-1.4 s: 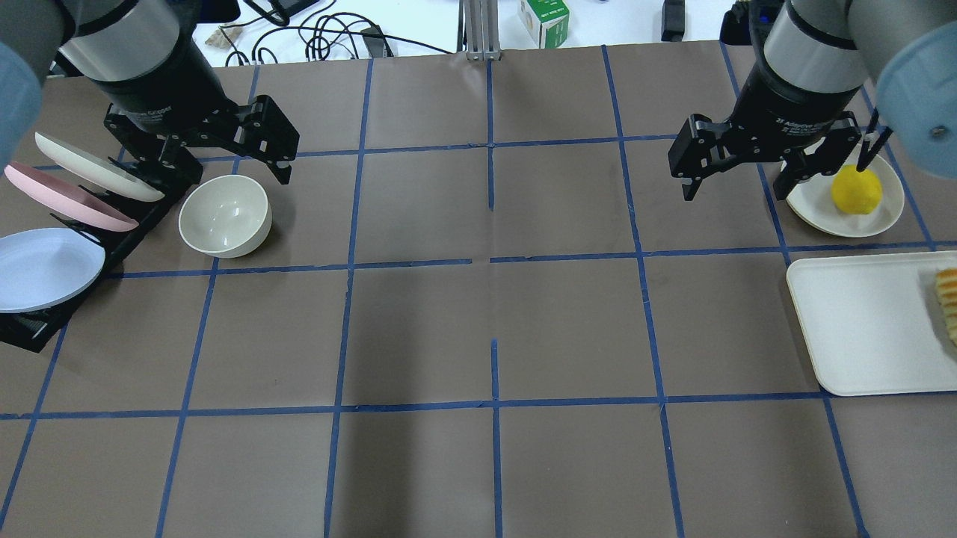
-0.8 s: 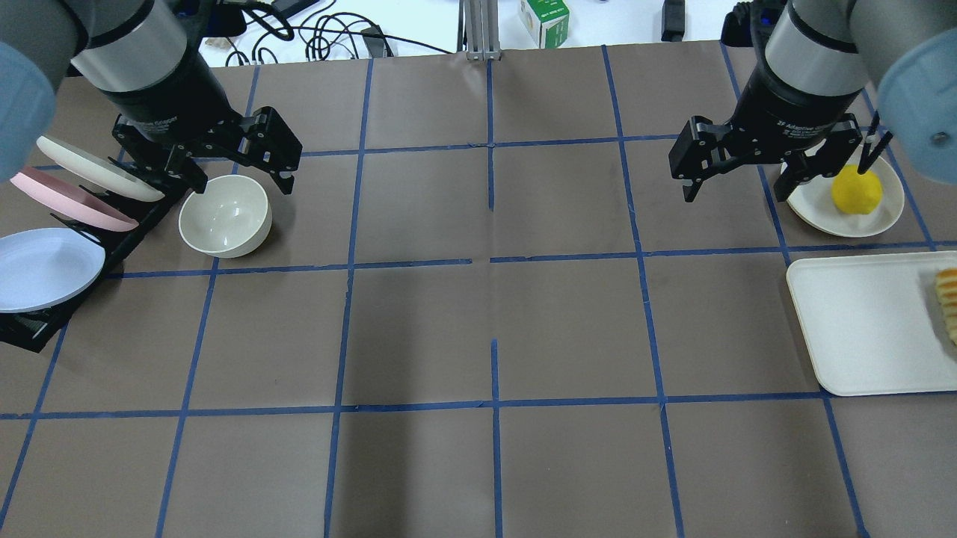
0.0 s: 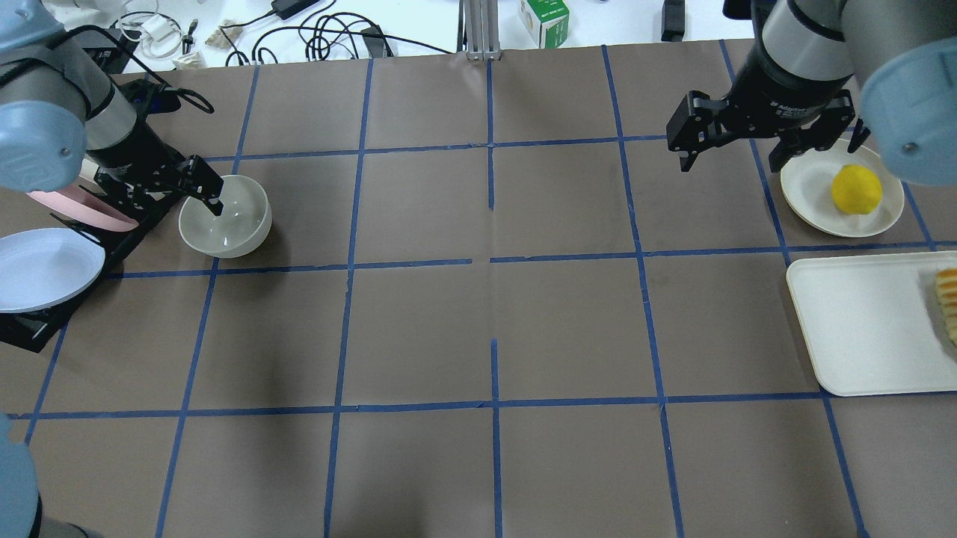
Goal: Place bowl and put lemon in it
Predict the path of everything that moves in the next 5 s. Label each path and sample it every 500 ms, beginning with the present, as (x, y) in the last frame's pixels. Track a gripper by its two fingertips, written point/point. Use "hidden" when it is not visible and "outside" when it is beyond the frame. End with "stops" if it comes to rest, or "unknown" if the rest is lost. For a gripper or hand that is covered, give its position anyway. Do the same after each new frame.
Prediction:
white bowl: (224, 217) (224, 217) (224, 217) (231, 216) (239, 215) (271, 201) (402, 201) (478, 224) (485, 242) stops
yellow lemon: (855, 190) (855, 190) (855, 190) (855, 190) (855, 190) (855, 190) (855, 190) (858, 190) (878, 175) (831, 157) (720, 163)
robot's left gripper: (165, 215)/(220, 211) (171, 226)/(222, 224) (172, 228)/(219, 228) (186, 231)/(217, 228) (207, 226)/(207, 226) (222, 210)/(222, 210) (367, 203)/(367, 203) (451, 243)/(451, 243) (443, 249)/(443, 249) (416, 234)/(447, 230) (313, 189)/(375, 186)
robot's right gripper: (686, 165)/(768, 166) (724, 192)/(809, 185) (807, 185)/(886, 176) (843, 177)/(915, 174) (842, 181)/(906, 185) (837, 183)/(897, 188) (831, 182)/(888, 187) (833, 185)/(876, 190) (853, 172)/(894, 176) (810, 150)/(854, 156) (690, 149)/(735, 151)

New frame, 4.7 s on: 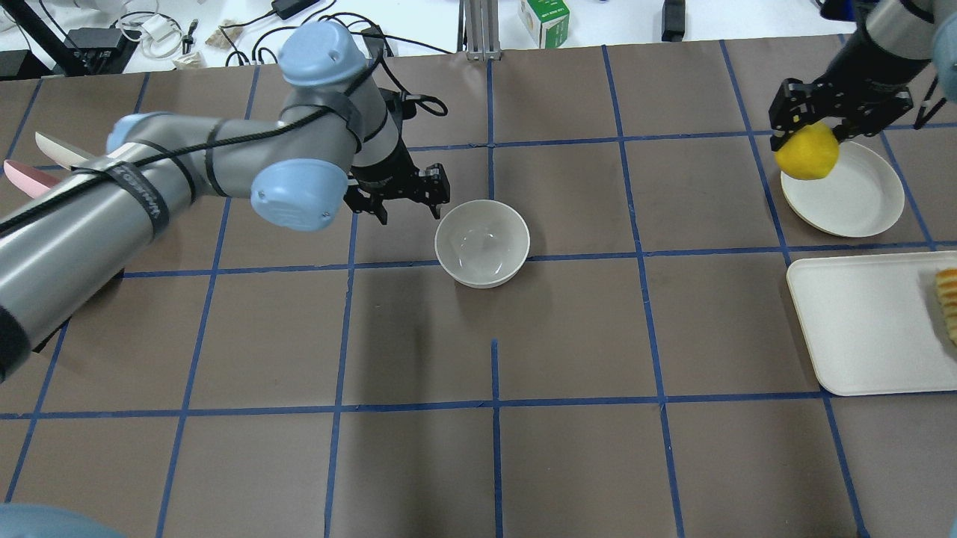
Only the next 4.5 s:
yellow lemon: (806, 151) (674, 169) (563, 191) (492, 219) (484, 232) (478, 243) (478, 249) stops
robot's left gripper: (390, 220)/(433, 215) (268, 176)/(336, 177) (233, 172)/(307, 174) stops
robot's right gripper: (773, 146)/(818, 150) (643, 159)/(688, 161) (523, 189)/(566, 191) (471, 215)/(510, 215) (464, 229)/(501, 229) (459, 241)/(495, 240) (462, 247)/(497, 246) (458, 243)/(509, 243) (511, 209)/(573, 212) (611, 188)/(688, 192)

